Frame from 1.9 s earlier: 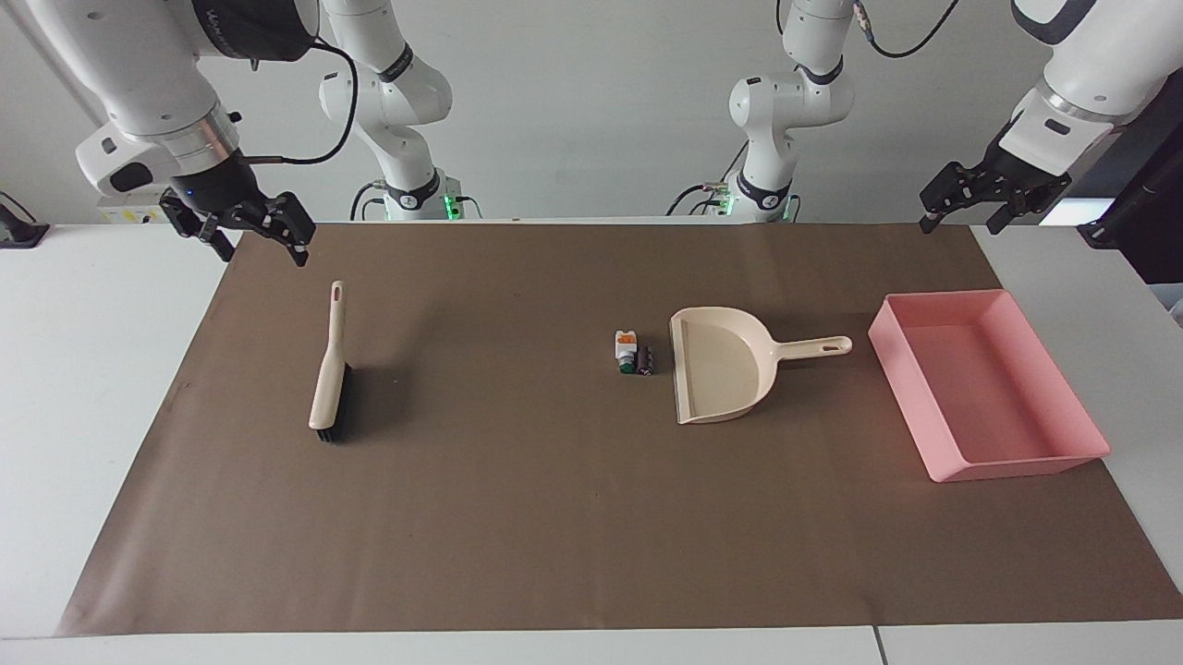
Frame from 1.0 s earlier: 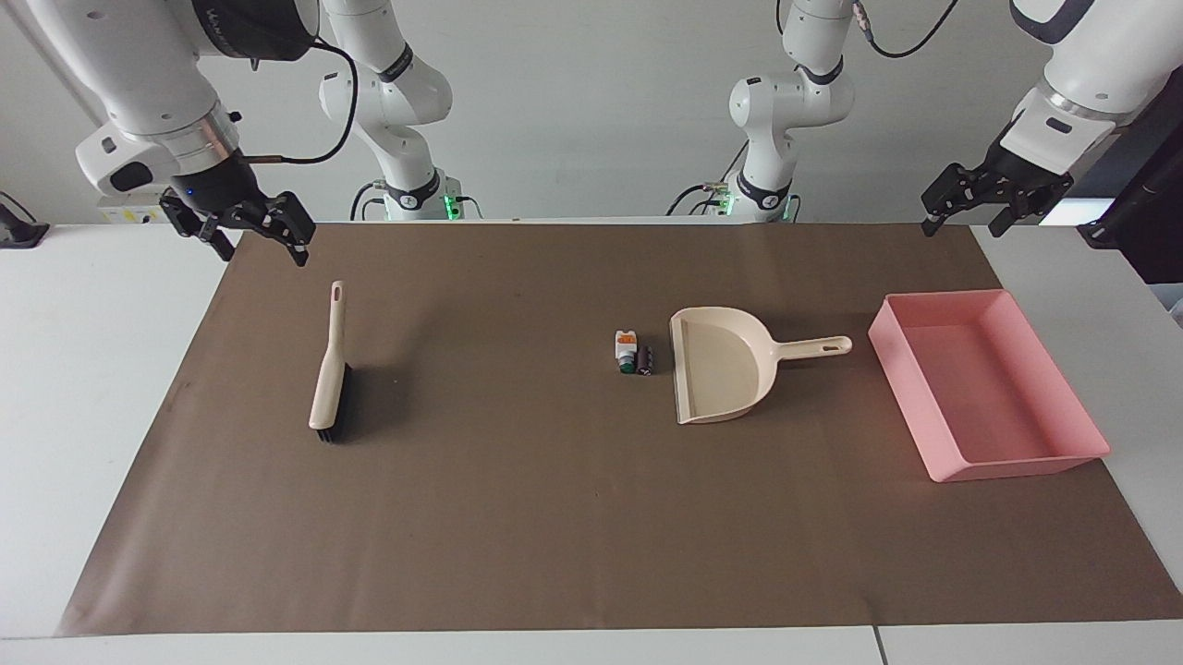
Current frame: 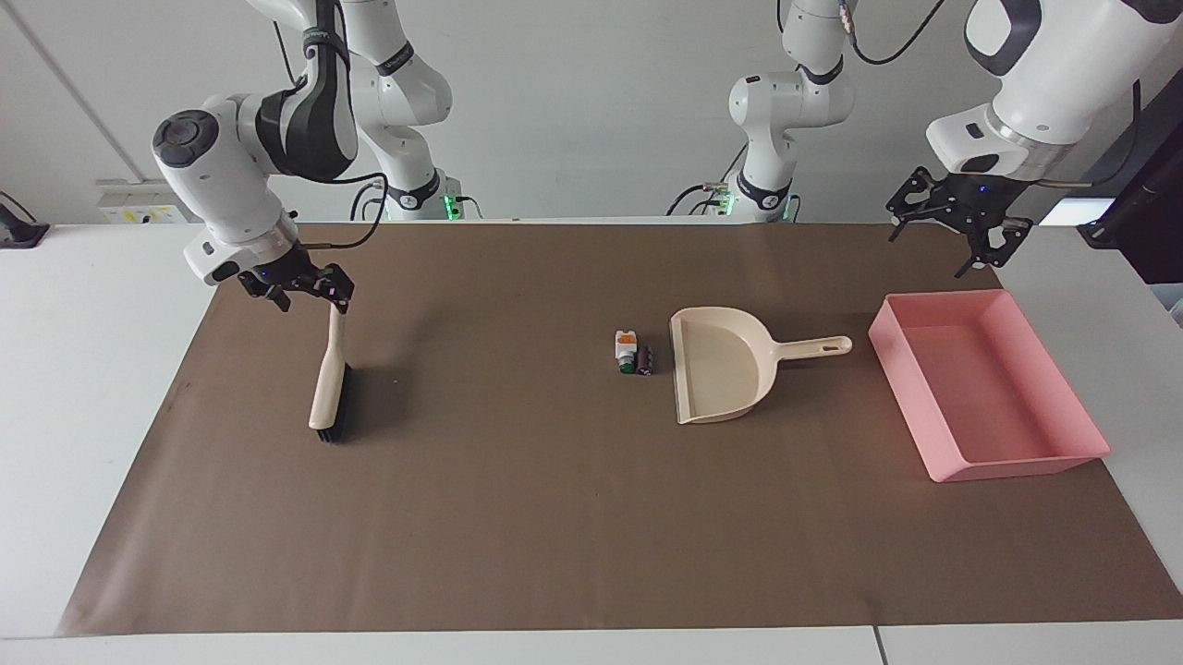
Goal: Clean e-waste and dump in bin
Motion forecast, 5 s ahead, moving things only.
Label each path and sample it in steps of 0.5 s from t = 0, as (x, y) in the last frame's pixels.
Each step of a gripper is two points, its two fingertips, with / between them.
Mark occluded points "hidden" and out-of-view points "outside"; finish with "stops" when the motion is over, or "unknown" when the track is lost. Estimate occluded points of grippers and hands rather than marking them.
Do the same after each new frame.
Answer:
beige hand brush: (331, 369) (331, 369) (331, 369) (331, 369) (331, 369) (332, 369) (371, 362) (449, 340) (525, 319) (584, 318) (636, 320)
white and green push-button switch: (625, 351) (625, 351) (625, 351) (625, 351) (625, 351) (625, 351) (625, 351) (625, 351) (625, 351) (625, 351) (654, 351)
small black electronic component: (645, 360) (645, 360) (645, 360) (645, 360) (645, 360) (645, 360) (645, 360) (645, 360) (645, 360) (645, 360) (670, 365)
robot's left gripper: (900, 236)/(962, 268) (858, 270)/(896, 313) (825, 310)/(850, 349) (799, 325)/(820, 361) (782, 328)/(799, 362) (780, 332)/(796, 365) (780, 337)/(795, 366) (786, 350)/(793, 363) (800, 337)/(808, 351) (786, 335)/(792, 349) (778, 334)/(783, 348)
robot's right gripper: (288, 307)/(342, 309) (307, 326)/(356, 325) (315, 325)/(362, 324) (312, 325)/(358, 324) (318, 327)/(356, 325) (333, 328)/(347, 328) (353, 322)/(366, 322) (459, 294)/(473, 295) (540, 272)/(553, 274) (582, 276)/(595, 278) (631, 283)/(643, 284)

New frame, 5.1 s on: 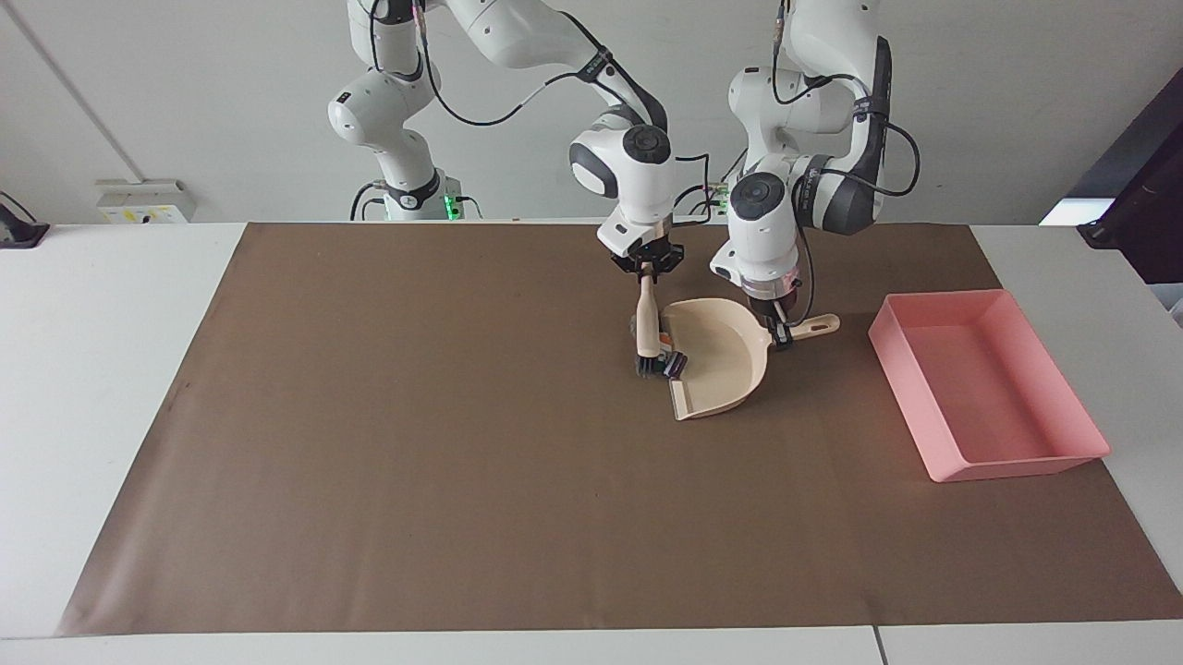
beige hand brush: (647, 320) (696, 318) (699, 312) (615, 288) (492, 295) (367, 333) (303, 357) (308, 367) (319, 375) stops
beige dustpan: (730, 353) (727, 353) (735, 360) (748, 353) (835, 335) (935, 327) (1018, 332) (1037, 343) (1052, 343) (1072, 334) (1087, 311)
white and green push-button switch: (662, 351) (716, 358) (735, 369) (748, 361) (837, 343) (940, 333) (1021, 335) (1024, 348) hidden hidden hidden
small black electronic component: (677, 366) (738, 371) (754, 378) (765, 374) (860, 356) (967, 345) (1050, 346) (1051, 355) (955, 361) (924, 360) (924, 360)
robot's left gripper: (777, 334)/(781, 348) (774, 337)/(779, 351) (785, 344)/(790, 358) (798, 338)/(803, 352) (901, 316)/(910, 331) (1004, 294)/(1019, 309) (1098, 297)/(1113, 312) (1111, 300)/(1125, 316) (1125, 297)/(1141, 312) (1151, 282)/(1166, 298) (1169, 240)/outside
robot's right gripper: (643, 281)/(655, 281) (697, 276)/(710, 274) (697, 269)/(710, 267) (613, 239)/(627, 239) (484, 239)/(499, 241) (350, 277)/(366, 278) (300, 310)/(315, 309) (312, 319)/(326, 318) (325, 332)/(338, 331) (328, 332)/(343, 331) (309, 334)/(356, 330)

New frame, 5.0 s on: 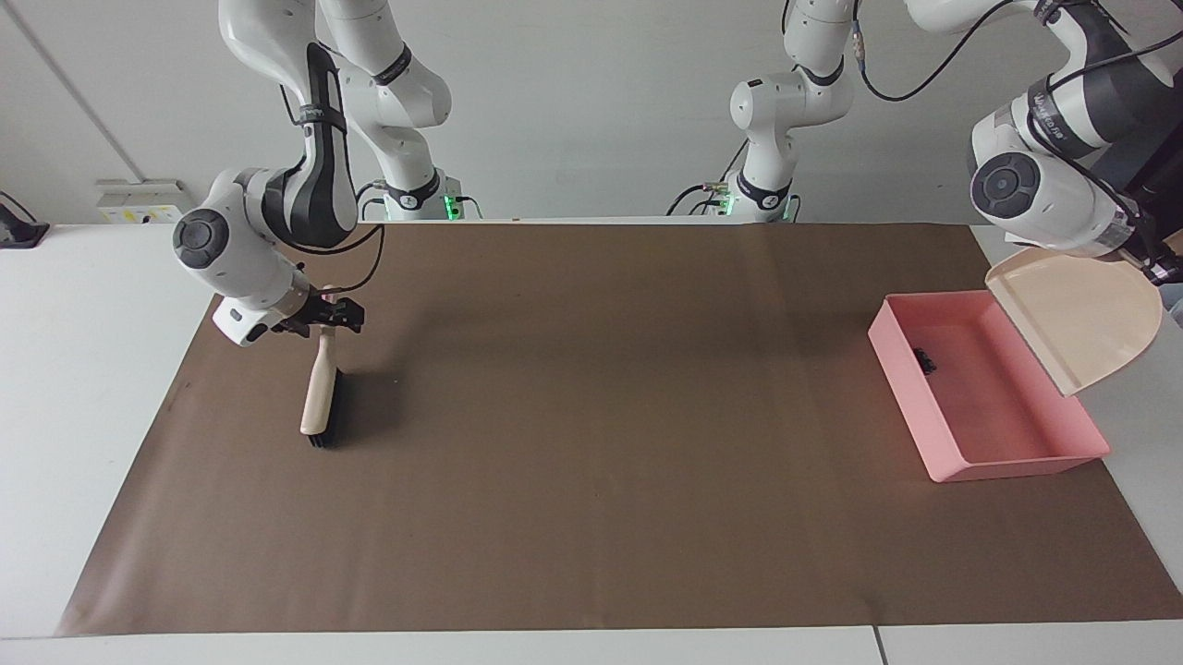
beige dustpan: (1085, 310) (1107, 319) (1083, 303) (982, 315) (854, 335) (767, 347) (751, 354) stops
robot's left gripper: (1168, 243)/outside (1176, 237)/outside (1169, 223)/outside (1061, 259)/(1076, 275) (896, 316)/(902, 332) (821, 336)/(823, 352) (801, 344)/(804, 359) (798, 336)/(807, 359) (796, 315)/(831, 345) (806, 324)/(860, 331) (869, 316)/(925, 315)
robot's right gripper: (311, 334)/(356, 330) (298, 331)/(357, 325) (264, 292)/(331, 292) (237, 231)/(302, 239) (237, 237)/(302, 246) stops

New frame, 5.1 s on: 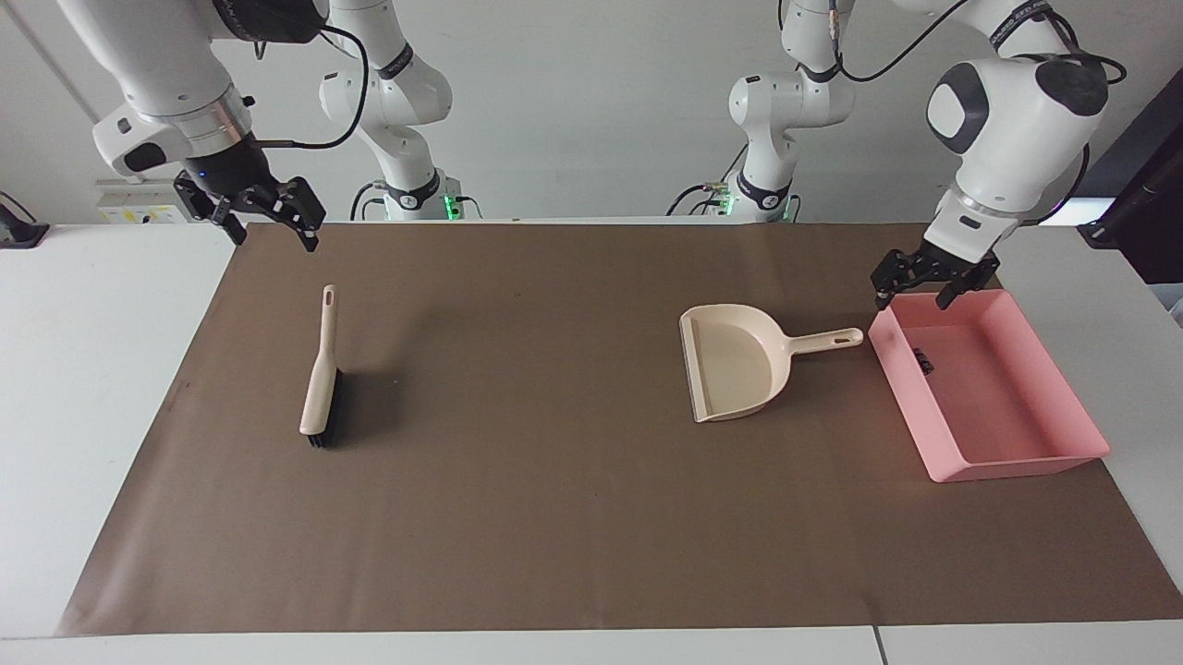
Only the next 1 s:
robot's left gripper: (883, 306)/(940, 305) (925, 239)/(987, 238) (914, 241)/(976, 240)

